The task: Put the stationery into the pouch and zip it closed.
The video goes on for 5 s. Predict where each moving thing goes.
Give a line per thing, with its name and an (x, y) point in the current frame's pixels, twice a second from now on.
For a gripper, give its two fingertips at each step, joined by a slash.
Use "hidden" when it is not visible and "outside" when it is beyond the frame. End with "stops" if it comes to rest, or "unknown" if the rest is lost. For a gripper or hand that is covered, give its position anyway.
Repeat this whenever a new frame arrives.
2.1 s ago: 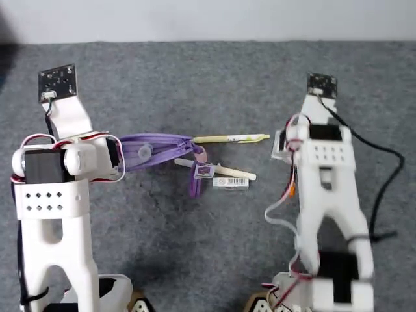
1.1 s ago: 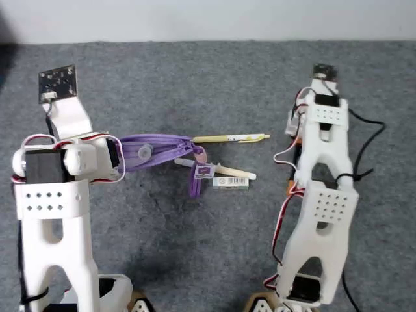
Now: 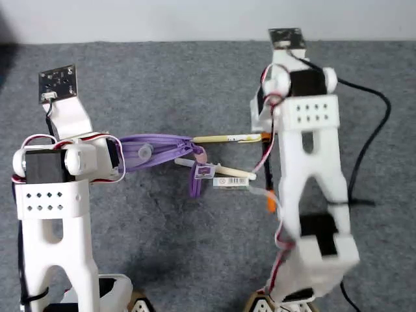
purple mesh zipper pouch: (152, 152) (152, 152) (152, 152) (152, 152) (152, 152) (154, 156) (154, 154) (151, 150) (150, 150) (145, 149) (139, 149)
black and orange pen: (268, 165) (239, 176) (233, 184) (242, 189) (220, 155) (146, 98) (138, 108) (136, 121) (132, 151) (127, 158) (122, 158)
translucent glue stick: (142, 153) (142, 153) (142, 153) (142, 153) (142, 153) (143, 156) hidden (140, 153) (142, 147) (140, 146) (135, 146)
left gripper: (114, 155)/(110, 151) (114, 155)/(110, 151) (114, 155)/(110, 151) (114, 155)/(110, 151) (114, 155)/(110, 151) (116, 158)/(112, 154) (116, 156)/(112, 152) (114, 153)/(110, 149) (113, 153)/(109, 149) (108, 153)/(104, 149) (100, 153)/(97, 149)
right gripper: (261, 133)/(271, 133) (229, 135)/(246, 134) (224, 138)/(244, 138) (236, 143)/(258, 143) (217, 120)/(237, 116) (135, 66)/(154, 58) (120, 88)/(137, 80) (125, 102)/(141, 92) (158, 119)/(179, 108) (180, 139)/(201, 127) (199, 158)/(219, 148)

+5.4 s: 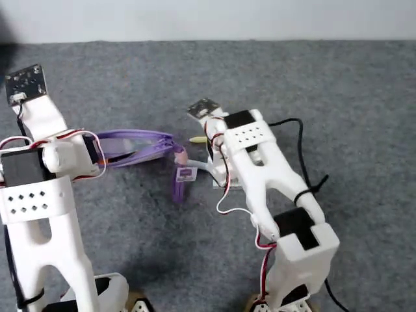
purple mesh zipper pouch: (135, 149) (135, 149) (135, 149) (135, 149) (135, 149) (135, 149) (140, 149) (143, 149) (142, 146) (136, 147) (135, 148)
black and orange pen: (118, 158) (118, 158) (118, 158) (118, 158) (118, 158) (118, 158) (125, 157) (127, 157) hidden (118, 158) (118, 158)
eraser with barcode sleeve: (231, 183) (231, 183) (228, 188) (226, 188) (219, 179) (211, 171) (161, 139) (132, 132) (132, 141) (133, 146) (133, 147)
left gripper: (95, 153)/(91, 149) (95, 153)/(91, 149) (95, 153)/(91, 149) (95, 153)/(91, 149) (95, 153)/(91, 149) (95, 153)/(91, 149) (101, 153)/(97, 149) (104, 153)/(100, 149) (104, 153)/(100, 149) (98, 153)/(94, 149) (96, 153)/(92, 149)
right gripper: (214, 174)/(233, 164) (211, 181)/(229, 169) (212, 185)/(221, 175) (213, 185)/(222, 175) (208, 180)/(220, 171) (203, 175)/(219, 167) (149, 144)/(172, 136) (120, 135)/(142, 126) (118, 143)/(142, 122) (199, 128)/(221, 118) (223, 149)/(241, 139)

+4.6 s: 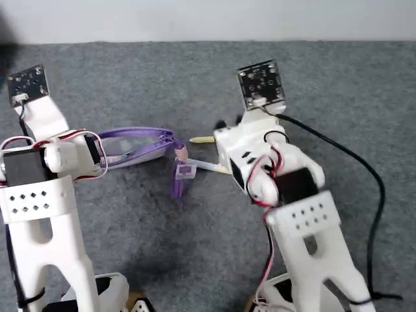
cream pen with translucent cap: (216, 168) (216, 168) (216, 166) (219, 163) (223, 160) (228, 156) (192, 148) (140, 138) (132, 130) (122, 146) (117, 158)
right gripper: (220, 123)/(240, 118) (224, 156)/(241, 144) (209, 163)/(223, 152) (206, 161)/(218, 151) (211, 152)/(222, 144) (216, 143)/(226, 138) (180, 140)/(195, 135) (127, 138)/(149, 132) (117, 126)/(135, 120) (137, 123)/(164, 108) (188, 120)/(212, 109)

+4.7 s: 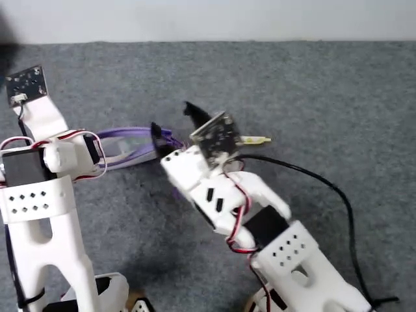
yellow click pen: (231, 139) (231, 139) (231, 139) (231, 139) (231, 139) (229, 152) (233, 160) (235, 170) (217, 190) (172, 168) (113, 116)
right gripper: (153, 123)/(186, 104) (211, 117)/(230, 112) (228, 121)/(242, 119) (219, 132)/(232, 125) (210, 142)/(222, 131) (208, 148)/(216, 140) (212, 147)/(218, 140) (213, 149)/(221, 144) (200, 169)/(209, 163) (160, 156)/(174, 151) (99, 104)/(116, 99)

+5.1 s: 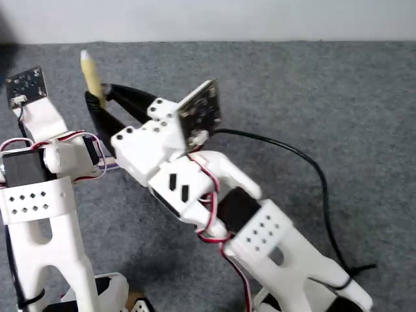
purple mesh zipper pouch: (133, 148) (133, 148) (133, 149) (133, 149) (134, 149) (135, 149) (144, 153) (153, 153) (155, 152) (156, 152) (175, 154)
eraser with barcode sleeve: hidden hidden hidden (132, 147) (132, 147) (133, 147) (139, 150) (149, 153) (152, 153) (153, 154) (158, 158)
cream pen with translucent cap: (116, 158) (116, 158) (116, 158) (116, 159) (116, 158) (118, 158) (130, 159) (143, 163) (148, 166) hidden hidden
yellow click pen: (102, 106) (109, 123) (115, 141) (122, 158) (122, 158) (123, 157) (136, 158) (148, 160) (151, 162) (153, 164) (172, 155)
left gripper: (95, 153)/(91, 150) (95, 153)/(91, 150) (95, 153)/(91, 150) (95, 153)/(91, 150) (95, 153)/(91, 150) (96, 154)/(90, 150) (108, 153)/(84, 153) (114, 152)/(73, 157) (97, 146)/(51, 157) (86, 142)/(45, 155) (140, 159)/(110, 157)
right gripper: (88, 94)/(105, 88) (117, 115)/(135, 109) (145, 136)/(165, 129) (174, 158)/(194, 150) (170, 158)/(186, 148) (176, 148)/(191, 143) (192, 138)/(206, 134) (197, 122)/(213, 115) (197, 112)/(214, 103) (196, 108)/(214, 99) (193, 98)/(212, 88)

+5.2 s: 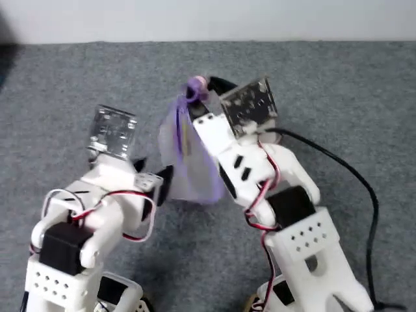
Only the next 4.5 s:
purple mesh zipper pouch: (189, 153) (170, 162) (174, 174) (176, 179) (180, 179) (189, 175) (190, 154) (187, 133) (184, 141) (183, 146)
yellow click pen: (185, 143) hidden hidden hidden hidden hidden hidden (188, 135) hidden hidden
left gripper: (172, 166)/(146, 158) (163, 162)/(137, 159) (143, 157)/(114, 152) (173, 177)/(145, 164) (169, 174)/(151, 165) (162, 169)/(157, 167) (158, 165)/(145, 163) (150, 159)/(122, 157) (143, 157)/(114, 155) (140, 157)/(111, 154)
right gripper: (190, 93)/(210, 82) (163, 111)/(181, 101) (173, 142)/(191, 132) (169, 153)/(187, 143) (173, 152)/(191, 142) (185, 141)/(202, 131) (188, 98)/(205, 88) (174, 68)/(190, 58) (165, 96)/(181, 86) (164, 111)/(179, 101)

